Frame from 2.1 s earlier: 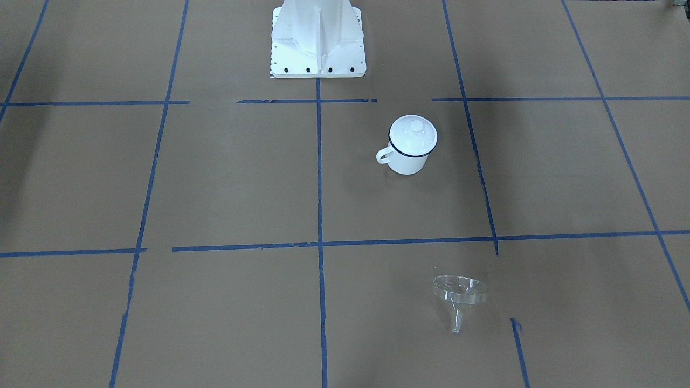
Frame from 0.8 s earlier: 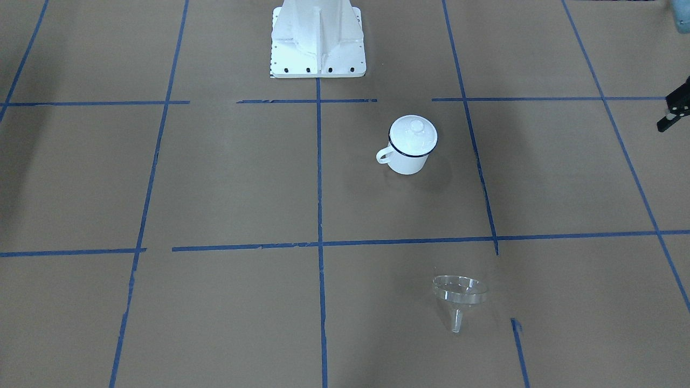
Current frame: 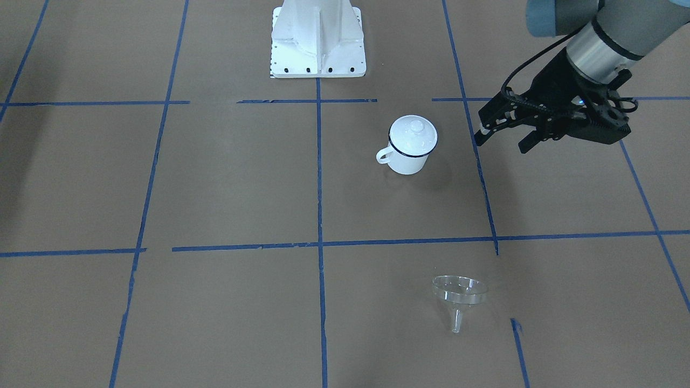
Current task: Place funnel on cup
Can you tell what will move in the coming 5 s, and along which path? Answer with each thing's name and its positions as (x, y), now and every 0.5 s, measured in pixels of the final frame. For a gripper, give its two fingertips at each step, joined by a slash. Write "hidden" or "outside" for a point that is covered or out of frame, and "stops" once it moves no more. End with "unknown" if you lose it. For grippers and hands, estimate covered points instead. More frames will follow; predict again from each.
white round lid: (413, 134) (413, 134) (413, 134) (413, 134) (413, 134) (413, 134) (413, 134) (416, 130) (425, 117) (435, 105) (442, 103)
robot's left gripper: (519, 150)/(478, 143) (491, 147)/(456, 153) (445, 149)/(407, 149) (426, 126)/(387, 125) (426, 111)/(389, 117) (432, 123)/(397, 128) (428, 127)/(401, 131) (427, 128)/(403, 131) (423, 129)/(409, 131) (432, 111)/(417, 113) (476, 82)/(461, 81)

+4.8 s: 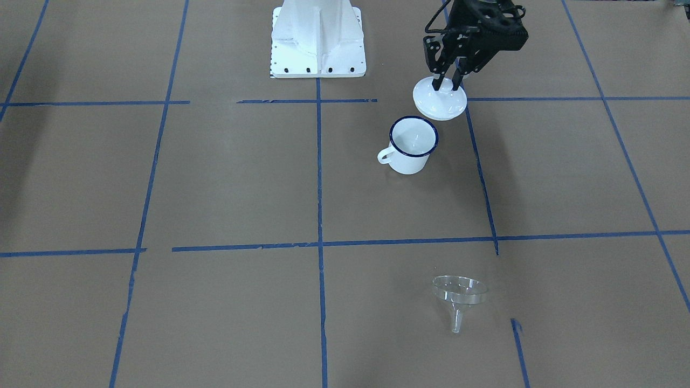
white round lid: (440, 98) (444, 109) (449, 119) (454, 130) stops
robot's left gripper: (450, 92)/(435, 92) (488, 90)/(473, 89) (474, 120)/(461, 119) (463, 125)/(450, 125) (462, 126)/(450, 126) (464, 127)/(450, 127) (476, 122)/(443, 122) (470, 130)/(442, 134) (444, 186)/(432, 203) (447, 255)/(444, 278) (461, 281)/(461, 303)

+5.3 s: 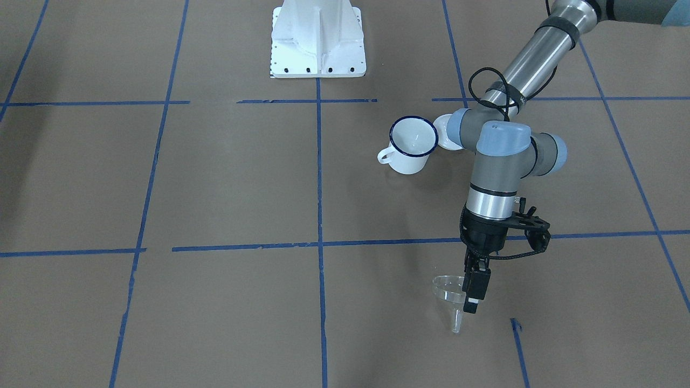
clear funnel: (459, 297) (461, 300) (462, 303) (455, 293) (440, 270) (434, 212) (437, 123) (435, 105) (427, 116) (417, 133) (413, 135)
robot's left gripper: (467, 292)/(469, 311) (470, 298)/(472, 316) (467, 304)/(468, 317) (465, 310)/(465, 311) (445, 290)/(445, 291) (424, 214)/(424, 215) (424, 124)/(423, 124) (418, 99)/(416, 100) (405, 132)/(404, 133) (400, 143)/(398, 144) (394, 140)/(393, 141)

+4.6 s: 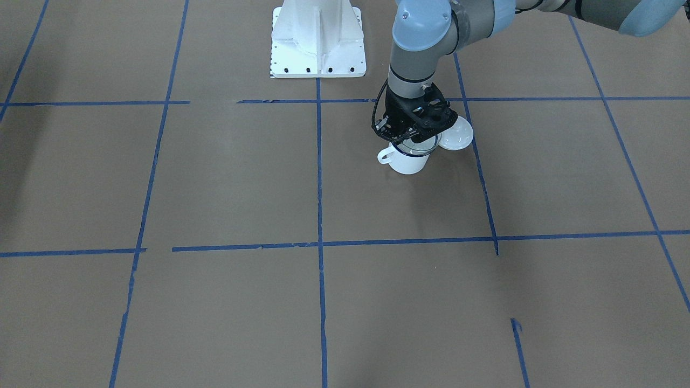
robot's left gripper: (398, 143)/(396, 143) (394, 140)/(393, 140) (394, 139)/(392, 140) (407, 131)/(383, 142) (470, 126)/(430, 130) (592, 141)/(548, 134) outside/(685, 123) outside outside outside outside

